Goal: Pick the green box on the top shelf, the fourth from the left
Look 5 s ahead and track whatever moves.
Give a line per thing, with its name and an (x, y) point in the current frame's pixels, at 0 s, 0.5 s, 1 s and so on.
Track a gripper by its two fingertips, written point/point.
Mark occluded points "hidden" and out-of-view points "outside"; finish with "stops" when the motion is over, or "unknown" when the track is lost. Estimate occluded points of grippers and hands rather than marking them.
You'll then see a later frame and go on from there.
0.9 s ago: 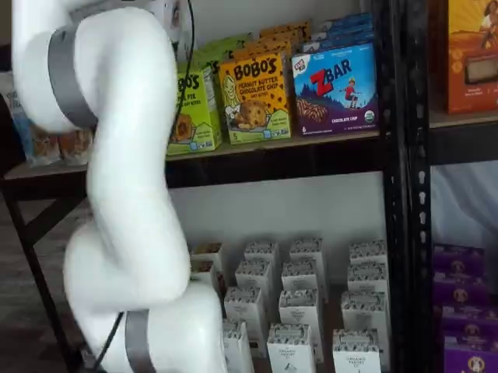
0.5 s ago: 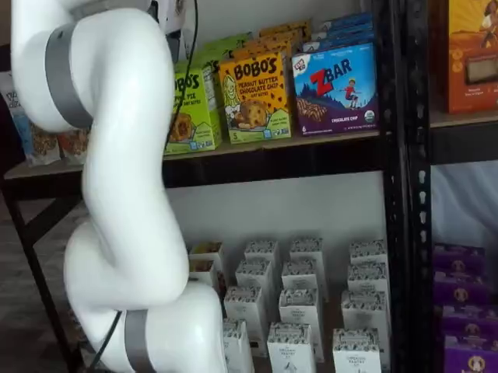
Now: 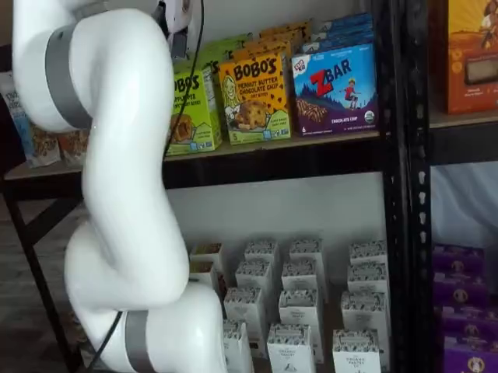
robot gripper: (167, 86)/(147, 86) (171, 88)/(152, 88) (177, 89)/(157, 89) (181, 90)/(162, 90) (184, 92)/(164, 92) (186, 94)/(166, 94) (186, 95)/(167, 95) (186, 96)/(167, 96) (186, 98)/(167, 96) stops

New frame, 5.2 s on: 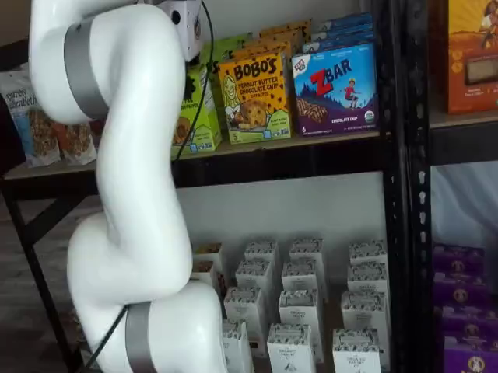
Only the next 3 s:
green Bobo's apple pie box: (184, 110) (184, 110) (181, 111) (174, 110) (168, 108) (166, 110) (167, 114)
robot gripper: (190, 99)/(169, 96) (190, 99)/(169, 96) (188, 99)/(167, 96) (181, 98)/(160, 95) (174, 95)/(153, 92) (172, 96)/(150, 93) (174, 101)/(151, 98)

